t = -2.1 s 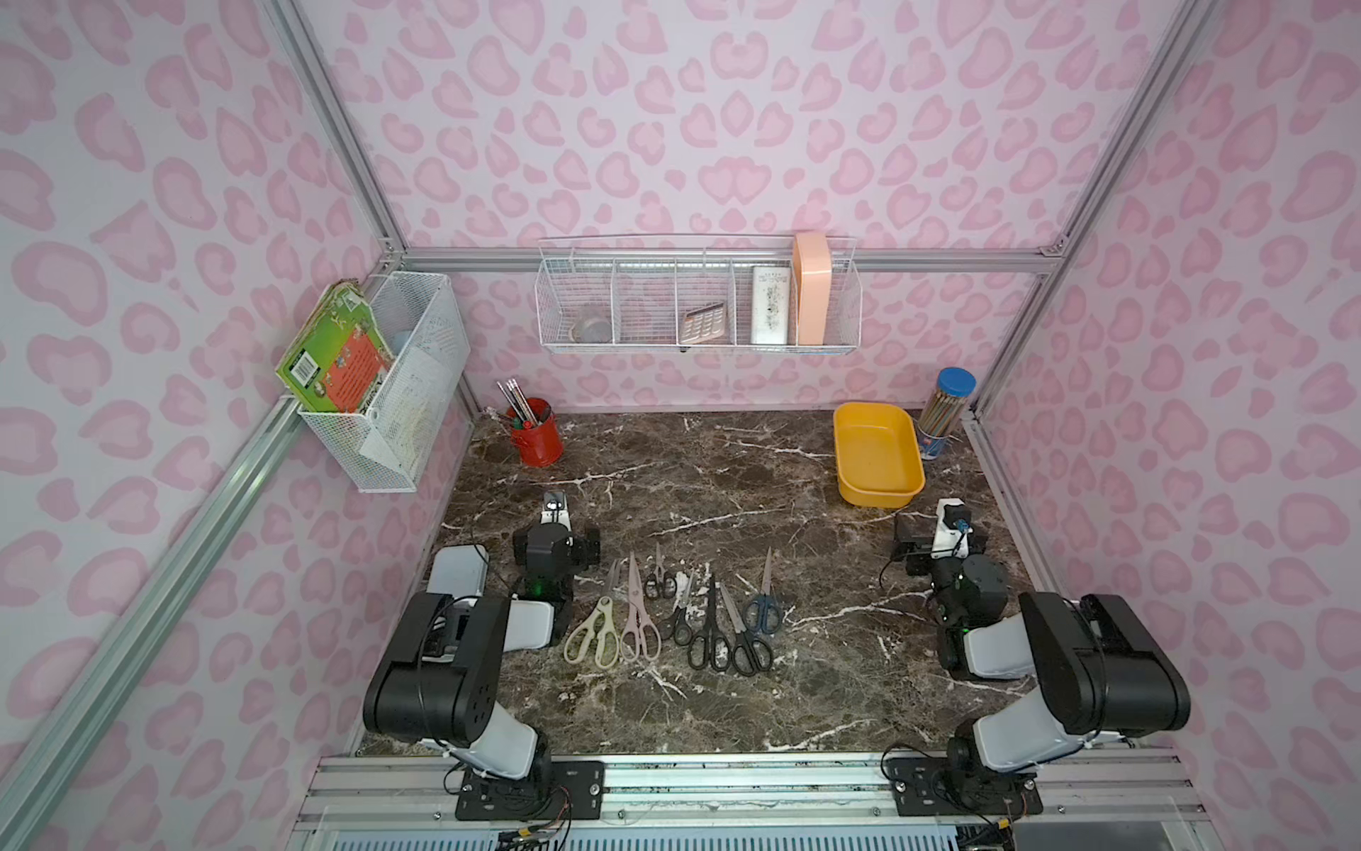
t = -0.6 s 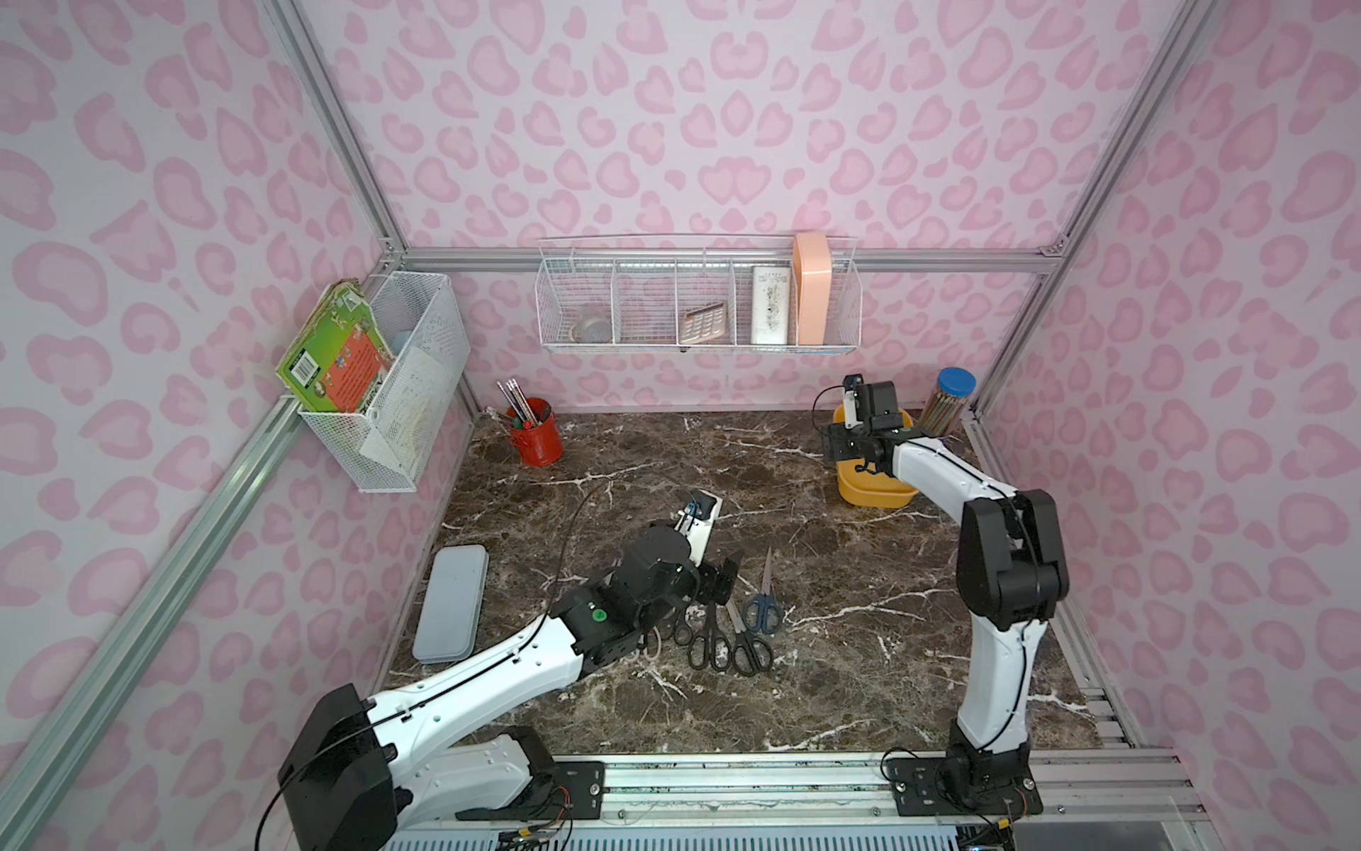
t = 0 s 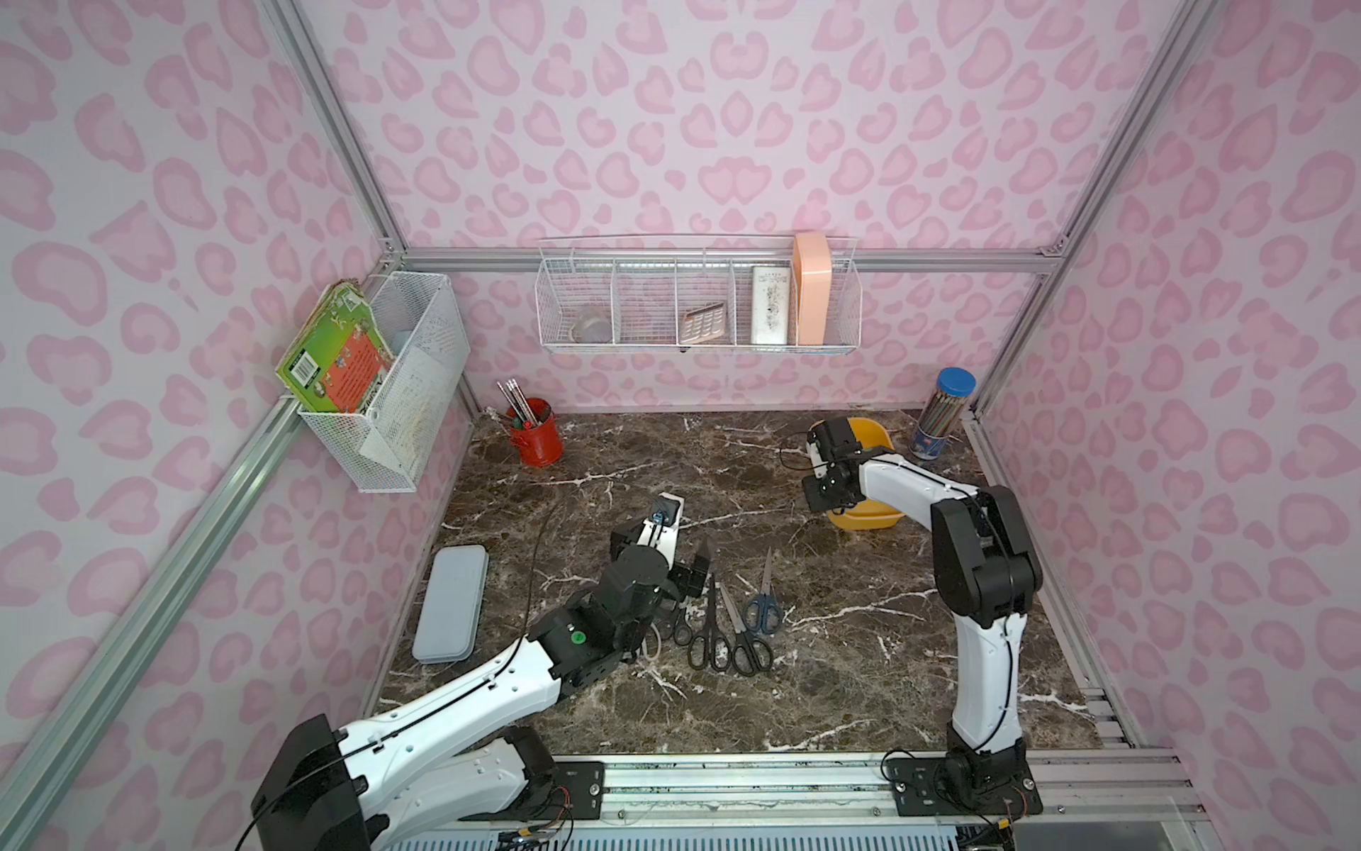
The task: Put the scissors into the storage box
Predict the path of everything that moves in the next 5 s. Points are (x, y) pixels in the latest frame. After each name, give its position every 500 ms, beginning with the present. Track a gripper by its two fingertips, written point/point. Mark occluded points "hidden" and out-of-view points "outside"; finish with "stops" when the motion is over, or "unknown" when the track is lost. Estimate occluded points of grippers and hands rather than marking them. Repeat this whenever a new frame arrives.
yellow storage box: (859, 472) (859, 557) (859, 569) (848, 566) stops
blue-handled scissors: (763, 600) (763, 600) (763, 600) (763, 600) (763, 600) (763, 600) (762, 598) (784, 582) (832, 553) (859, 574) (861, 579)
left gripper: (619, 534)/(704, 557) (559, 613)/(644, 636) (558, 616)/(642, 642) (570, 613)/(652, 641) (564, 615)/(649, 643) (569, 615)/(653, 650) stops
right gripper: (819, 508)/(831, 506) (814, 598)/(827, 596) (807, 614)/(822, 612) (788, 604)/(810, 602) (765, 594)/(793, 591) (751, 611)/(778, 608) (753, 616)/(772, 613) (779, 602)/(792, 601) (830, 576)/(843, 575) (849, 596)/(866, 594) (801, 611)/(826, 613)

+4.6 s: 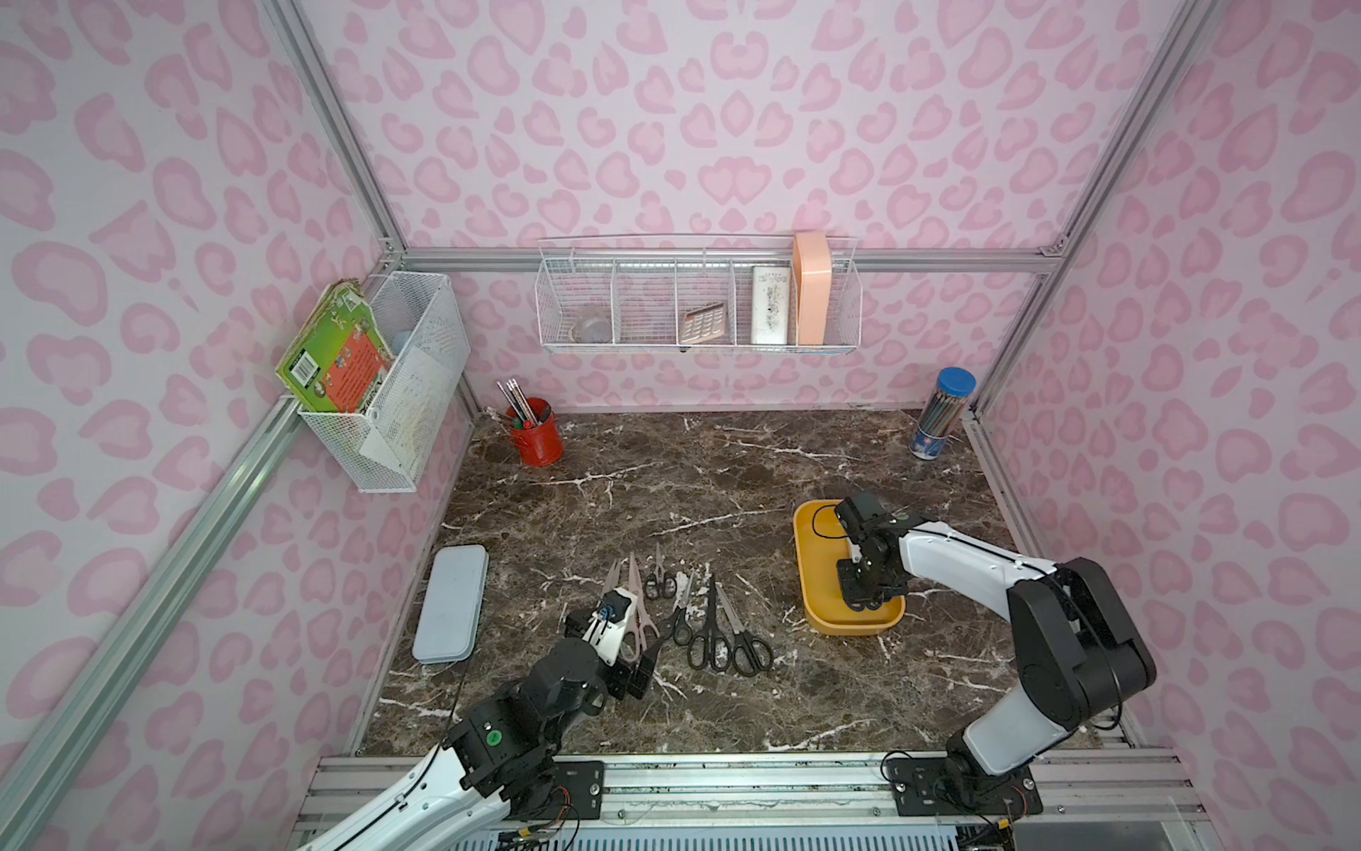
black-handled scissors with silver blades: (744, 638) (744, 638) (744, 638) (744, 638) (744, 637) (743, 614) (774, 560) (837, 547) (837, 572) stops
right gripper: (848, 600)/(870, 598) (790, 613)/(815, 616) (744, 634)/(772, 639) (739, 663)/(766, 666) (743, 663)/(762, 665) (746, 641)/(759, 643) (777, 588)/(790, 588) (836, 572)/(848, 572) (831, 595)/(851, 594) (809, 584)/(836, 582) (717, 623)/(744, 630)

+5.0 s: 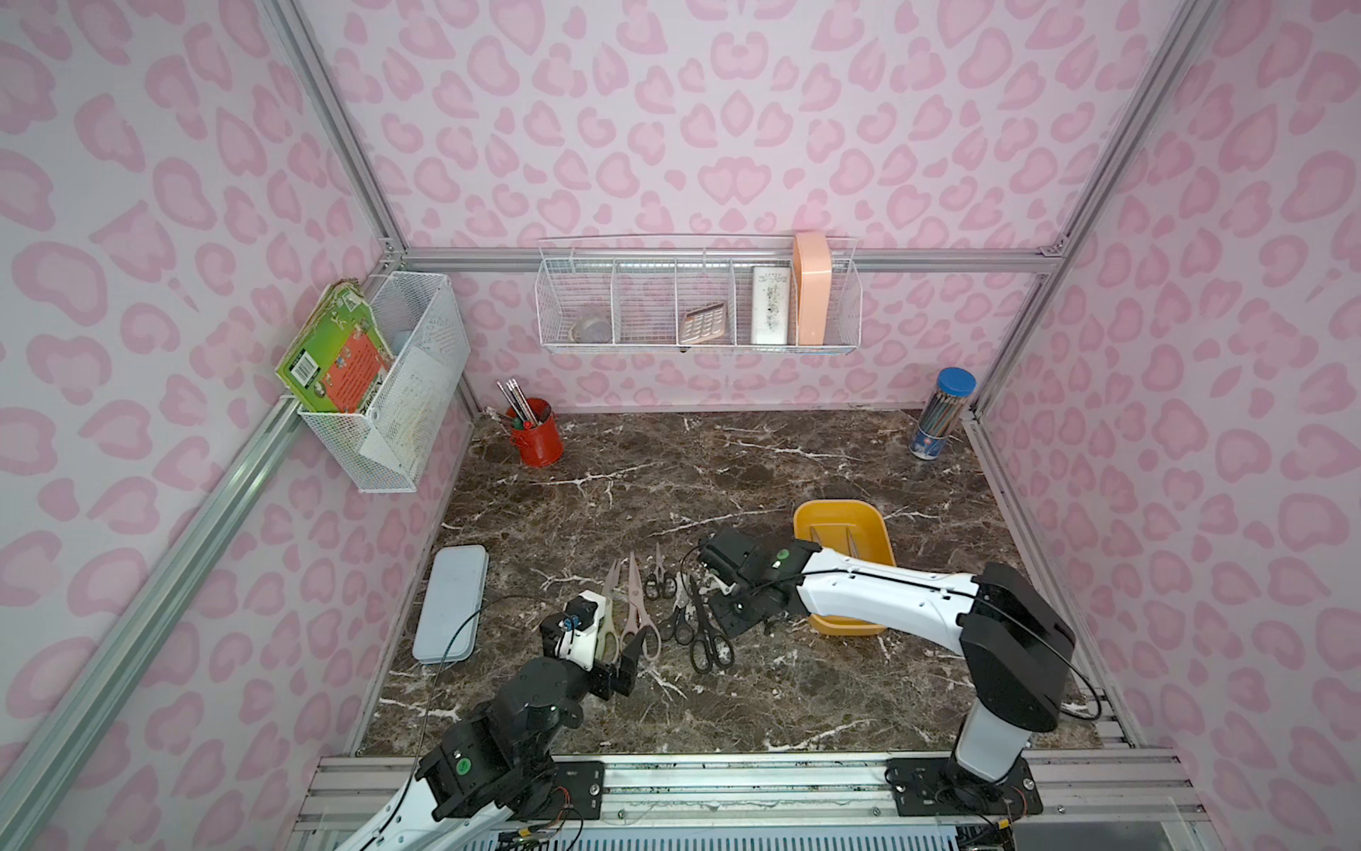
large all-black scissors: (706, 632) (706, 632) (709, 627) (714, 612) (717, 602) (717, 602) (718, 598) (722, 577) (811, 555) (832, 565) (834, 574)
right gripper: (717, 623)/(744, 630) (706, 642)/(730, 646) (706, 648)/(723, 649) (745, 614)/(759, 613) (760, 592)/(779, 594) (712, 621)/(736, 626) (714, 622)/(732, 623) (722, 602)/(735, 602) (812, 583)/(824, 583) (830, 586)/(848, 586) (823, 596)/(858, 589)

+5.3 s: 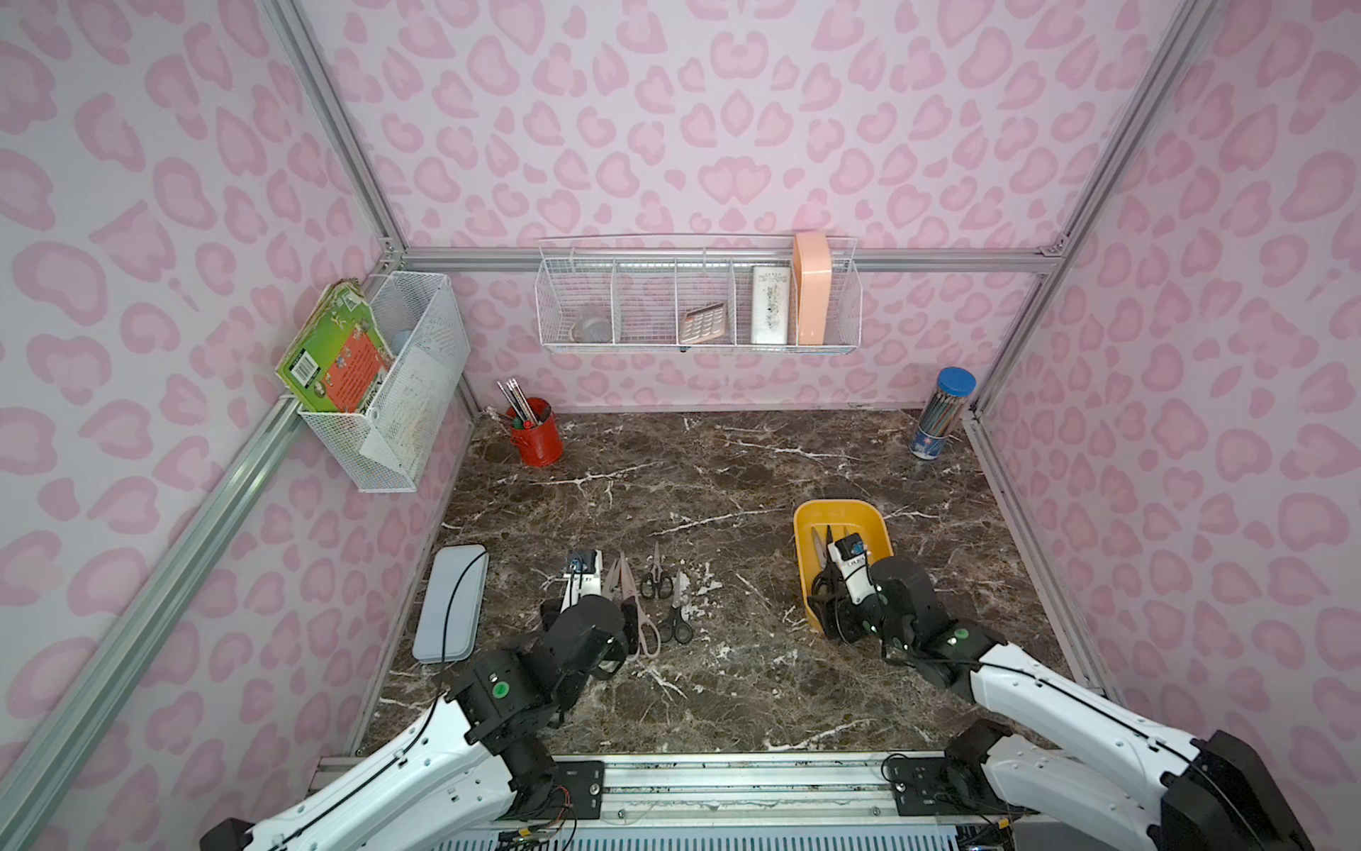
pink scissors: (634, 615) (634, 615) (634, 615) (634, 615) (634, 615) (635, 614) (640, 611) (642, 601) (646, 589) (685, 570) hidden
left gripper: (547, 606)/(632, 602) (619, 637)/(658, 637) (623, 640)/(665, 640) (623, 646)/(662, 644) (619, 647)/(652, 645) (625, 647)/(649, 645) (636, 638)/(649, 638) (636, 630)/(649, 630) (642, 619)/(655, 619) (680, 594)/(693, 594) (776, 572)/(789, 572)
right gripper: (810, 604)/(861, 589) (800, 622)/(859, 609) (800, 627)/(859, 614) (789, 631)/(848, 617) (783, 636)/(843, 619) (776, 643)/(835, 623) (774, 643)/(834, 623) (774, 640)/(834, 621) (774, 640)/(834, 621) (795, 625)/(857, 613) (910, 508)/(991, 521)

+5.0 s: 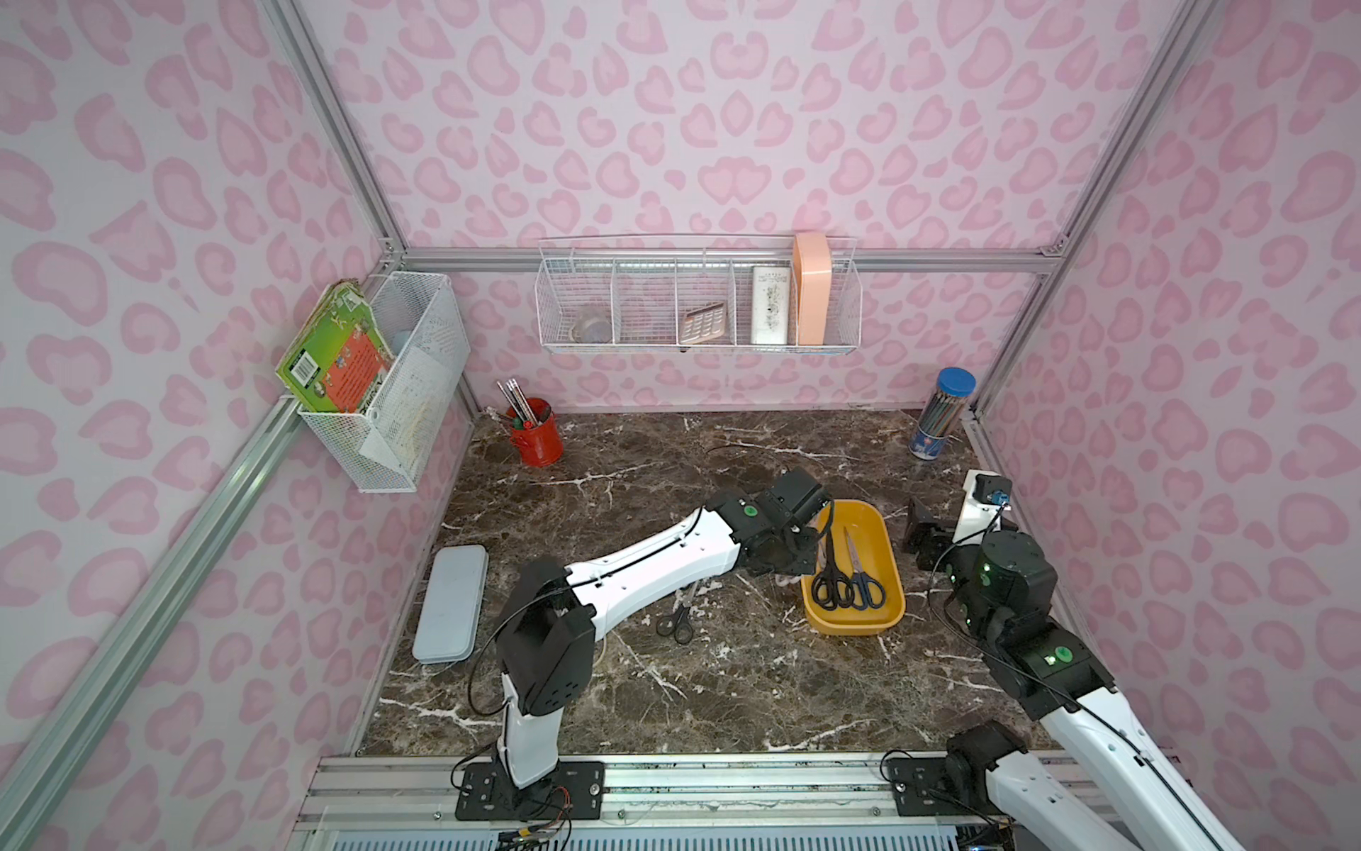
small dark-handled scissors: (676, 621) (676, 621) (676, 621) (676, 621) (676, 621) (676, 621) (676, 621) (678, 619) (687, 602) (774, 577) (831, 579)
left gripper: (776, 572)/(789, 572) (827, 577)/(851, 574) (785, 549)/(819, 547) (653, 591)/(691, 591) (653, 608)/(687, 615) (661, 628)/(689, 634) (670, 632)/(685, 634) (674, 632)/(685, 634) (683, 615)/(693, 617) (770, 585)/(780, 587) (829, 585)/(846, 587)
right gripper: (910, 508)/(991, 521) (893, 532)/(974, 536) (863, 547)/(938, 547) (802, 625)/(865, 608) (804, 632)/(870, 617) (802, 632)/(868, 617) (800, 630)/(865, 615) (800, 630)/(865, 615) (825, 562)/(895, 557) (865, 502)/(944, 508) (908, 525)/(987, 540)

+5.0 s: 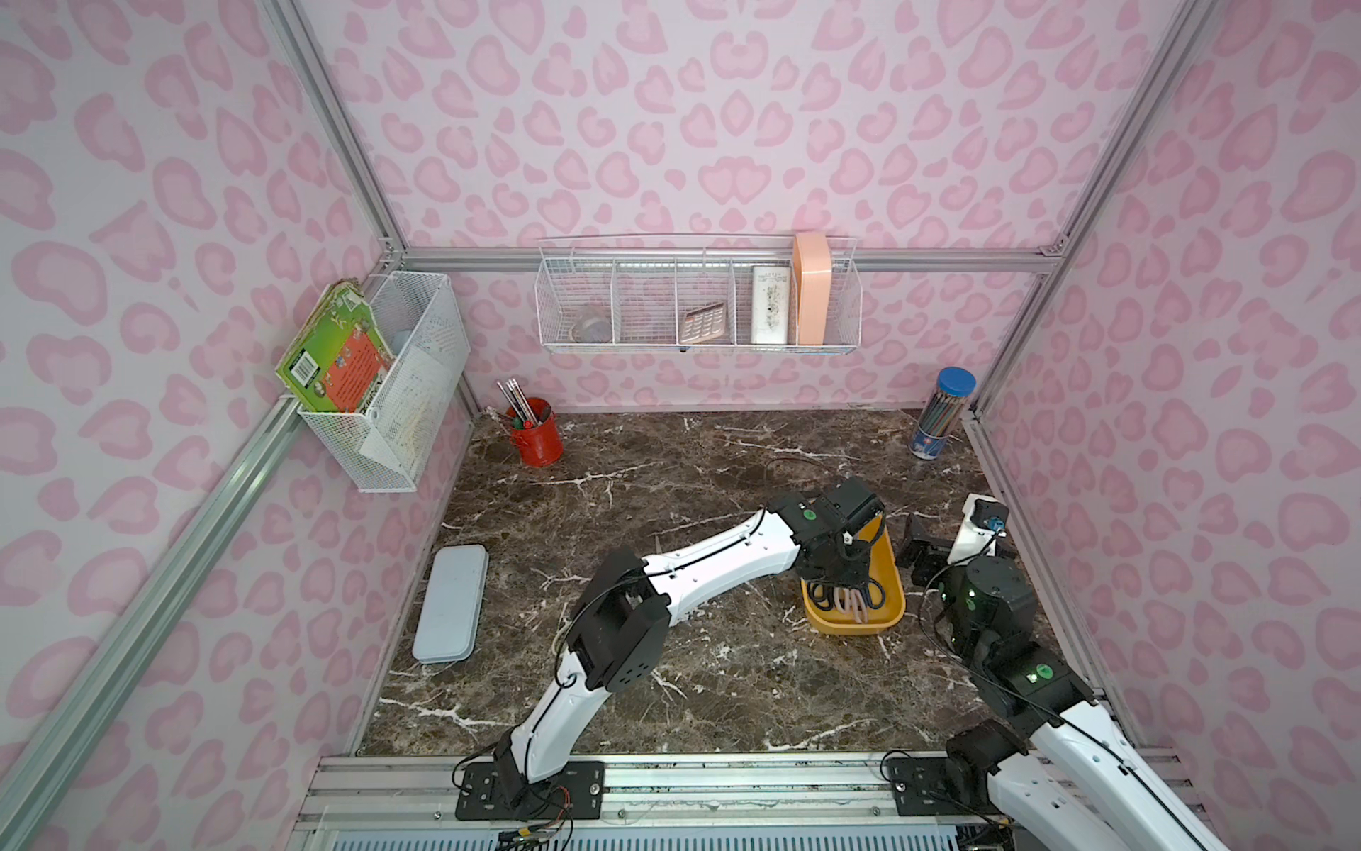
yellow storage box: (848, 566) (848, 566) (848, 566) (832, 569) (796, 575) (783, 577) stops
blue-handled scissors: (861, 579) (861, 579) (861, 579) (846, 582) (811, 588) (797, 589) stops
black-handled scissors with silver blades: (831, 577) (831, 577) (831, 577) (814, 581) (776, 589) (761, 591) stops
large all-black scissors: (831, 577) (831, 577) (831, 577) (814, 580) (776, 586) (761, 587) stops
pink scissors: (853, 579) (853, 579) (853, 579) (840, 582) (809, 589) (796, 591) stops
small dark-handled scissors: (831, 579) (821, 579) (821, 579) (807, 584) (774, 593) (759, 596) stops
tiny black scissors: hidden hidden (659, 579) (659, 579) (659, 579) (659, 579) (659, 579) (659, 579) (659, 579) (659, 579) (689, 574)
left gripper: (829, 585)/(846, 587) (797, 566)/(829, 566) (675, 581)/(710, 581) (632, 594)/(668, 595) (628, 596)/(662, 597) (627, 595)/(661, 595) (623, 578)/(657, 578) (628, 581)/(660, 580) (637, 588)/(661, 586) (646, 589)/(659, 589) (680, 587)/(693, 587)
right gripper: (908, 525)/(987, 540) (908, 528)/(974, 530) (885, 551)/(919, 555) (861, 567)/(883, 569) (829, 574)/(848, 576) (809, 584)/(839, 580) (800, 597)/(850, 583) (801, 630)/(867, 618) stops

